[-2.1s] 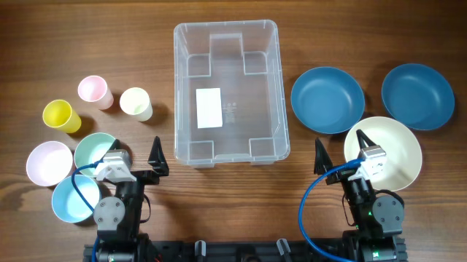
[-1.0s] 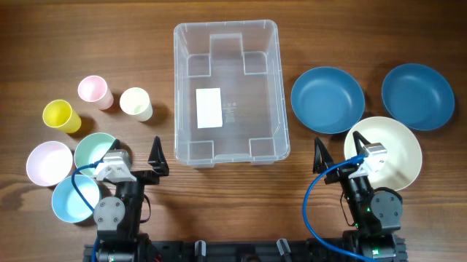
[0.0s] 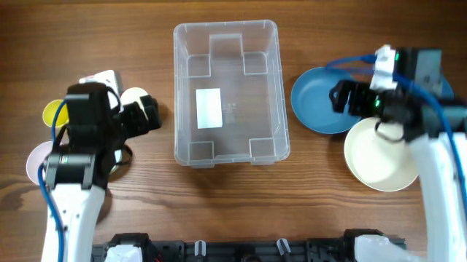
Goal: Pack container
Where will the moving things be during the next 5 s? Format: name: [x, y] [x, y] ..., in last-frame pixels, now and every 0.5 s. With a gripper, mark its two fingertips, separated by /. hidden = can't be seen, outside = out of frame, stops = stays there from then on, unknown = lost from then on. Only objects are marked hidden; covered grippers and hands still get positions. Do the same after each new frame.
dark blue bowl: [328, 100] [328, 100] [328, 100] [328, 99] [327, 94] [320, 89] [286, 83] [251, 77] [229, 69] [227, 74] [229, 89]
robot's left gripper: [117, 113]/[155, 103] [123, 111]/[159, 102] [124, 112]/[161, 102] [124, 111]/[161, 102] [124, 110]/[161, 101] [124, 109]/[160, 99] [124, 109]/[160, 99] [113, 125]/[151, 112] [96, 117]/[135, 100] [95, 115]/[135, 98] [94, 107]/[134, 89]
robot's right gripper: [333, 93]/[372, 97] [349, 89]/[380, 99] [346, 98]/[371, 105] [349, 99]/[365, 104] [349, 101]/[363, 105] [354, 101]/[354, 102] [356, 85]/[356, 85] [316, 47]/[316, 47] [259, 62]/[259, 62] [257, 58]/[262, 58] [319, 40]/[341, 44]

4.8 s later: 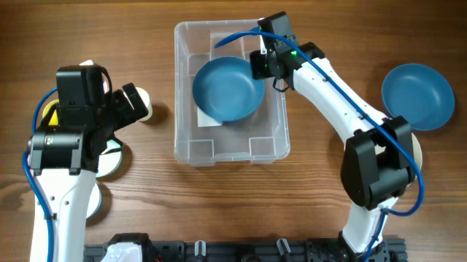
dark blue bowl: [417, 97] [417, 97] [416, 102] [412, 100] [340, 53] [260, 79] [228, 89] stops
large cream bowl: [383, 154] [383, 154] [379, 158] [370, 168] [367, 171] [367, 171] [367, 171] [367, 171] [367, 171] [369, 165] [369, 135]
robot's left gripper: [95, 115]/[135, 97] [96, 106]/[135, 89] [98, 107]/[137, 90] [98, 107]/[137, 90] [98, 107]/[137, 90] [80, 128]/[116, 104] stops
robot's right gripper: [256, 64]/[267, 62] [393, 70]/[416, 83] [376, 94]/[385, 98] [381, 89]/[381, 90] [280, 47]/[280, 47] [211, 98]/[212, 96] [340, 65]/[372, 74] [342, 124]/[366, 147] [338, 128]/[350, 142] [342, 137]/[344, 139] [347, 99]/[347, 99]

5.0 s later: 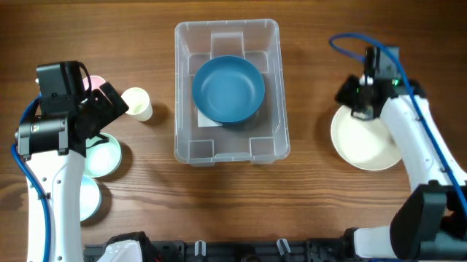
large cream bowl: [369, 135] [369, 135] [369, 134] [369, 135] [358, 76] [274, 48] [222, 67] [225, 85] stops
robot's left gripper: [80, 124]/[115, 100] [80, 124]/[115, 100] [80, 124]/[115, 100] [80, 124]/[115, 100] [80, 124]/[115, 100] [80, 124]/[115, 100] [80, 126]/[115, 102] [80, 126]/[115, 102] [109, 126]/[145, 108] [120, 105]/[156, 93] [129, 106]/[162, 96]
robot's right gripper: [347, 99]/[347, 99] [333, 69]/[343, 71] [330, 113]/[343, 118] [334, 124]/[335, 124] [337, 75]/[338, 75] [230, 76]/[231, 75] [212, 107]/[212, 106] [216, 110]/[221, 94] [316, 57]/[341, 53] [309, 66]/[332, 64] [309, 67]/[332, 64]

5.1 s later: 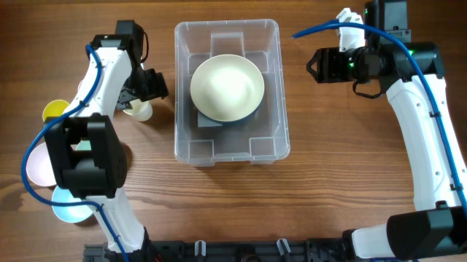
dark blue bowl: [229, 90] [229, 90] [229, 90] [229, 90] hidden hidden hidden [229, 90] [229, 88] [228, 85] [228, 74]
dark blue bowl: [228, 89] [228, 89] [228, 89] [228, 89] hidden hidden hidden [228, 89] [228, 87] [228, 82] [228, 71]
large cream bowl: [227, 88] [227, 88] [227, 88] [227, 88] [227, 88] [227, 88] [227, 88] [227, 88] [227, 86] [228, 80] [228, 69]
cream cup: [136, 104] [135, 107] hidden hidden [257, 126] [256, 127] [254, 129] [254, 129] [254, 129] [254, 128] [252, 123]
robot's left gripper: [134, 107]/[161, 99] [150, 104]/[150, 104] [171, 65]/[171, 65] [263, 110]/[263, 110] [275, 131]/[275, 131] [270, 127]/[270, 127] [266, 127]/[273, 126] [206, 97]/[206, 97] [220, 135]/[220, 135] [224, 122]/[227, 122] [213, 111]/[217, 110]
robot's right gripper: [309, 67]/[332, 65] [309, 67]/[332, 65] [319, 67]/[341, 68] [372, 71]/[395, 84] [372, 71]/[395, 84] [372, 71]/[395, 84] [372, 71]/[395, 83] [369, 77]/[391, 89] stops

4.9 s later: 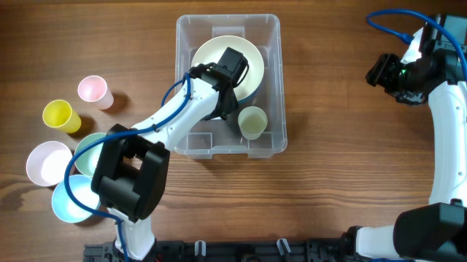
pink cup: [96, 92] [96, 92] [96, 92] [96, 93] [95, 96] [171, 78] [252, 109] [251, 121] stops
robot's left gripper: [214, 110]/[218, 109] [161, 83]/[176, 78] [93, 99]/[107, 87] [97, 87]/[114, 76] [110, 96]/[111, 95] [180, 67]/[180, 67] [265, 115]/[265, 115] [250, 113]/[259, 115] [60, 83]/[78, 70] [59, 111]/[73, 99] [74, 113]/[78, 110]

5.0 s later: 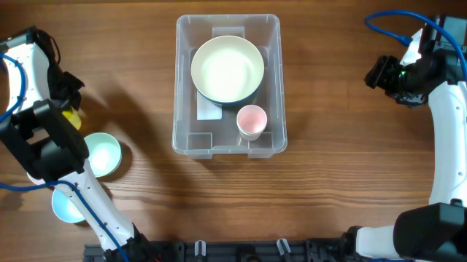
yellow cup: [63, 115] [90, 81] [204, 101] [251, 115] [251, 119] [251, 119] [251, 119] [251, 119] [251, 119] [247, 120] [246, 120]
small mint green bowl: [98, 155] [98, 155] [98, 155] [98, 155] [98, 155] [98, 155] [98, 155] [98, 155] [111, 128] [163, 127] [203, 125]
robot's left gripper: [74, 113]/[78, 110] [105, 72]/[105, 72] [259, 102]/[259, 102] [261, 110]/[270, 111] [193, 91]/[206, 89] [90, 127]/[107, 111] [104, 157]/[121, 140] [110, 149]/[118, 141] [126, 126]/[126, 126] [215, 101]/[215, 101] [218, 129]/[221, 129]

